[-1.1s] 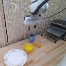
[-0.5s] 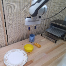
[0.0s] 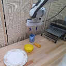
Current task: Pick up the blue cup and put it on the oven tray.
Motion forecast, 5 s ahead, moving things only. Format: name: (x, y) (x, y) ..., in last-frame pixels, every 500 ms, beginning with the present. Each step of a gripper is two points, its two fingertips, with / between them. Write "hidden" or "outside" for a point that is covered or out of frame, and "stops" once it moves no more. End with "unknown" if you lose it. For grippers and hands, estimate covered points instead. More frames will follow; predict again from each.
blue cup: (32, 38) (32, 38) (32, 38) (32, 38) (31, 38) (33, 34) (35, 28) (39, 23) (44, 22) (49, 23) (53, 25)
gripper: (36, 30)/(31, 30) (38, 33)/(33, 33) (37, 37)/(32, 37) (37, 38)/(32, 38) (35, 38)/(33, 38) (35, 35)/(35, 35) (38, 28)/(38, 28) (42, 24)/(42, 24) (47, 22)/(47, 22) (53, 22)/(53, 22) (59, 24)/(59, 24)

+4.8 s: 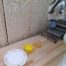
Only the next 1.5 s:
blue cup: (53, 23) (55, 27) (55, 29) (54, 29)
gripper: (57, 23)/(57, 23) (60, 26)/(60, 26) (59, 29)/(59, 29) (58, 29)/(58, 29)

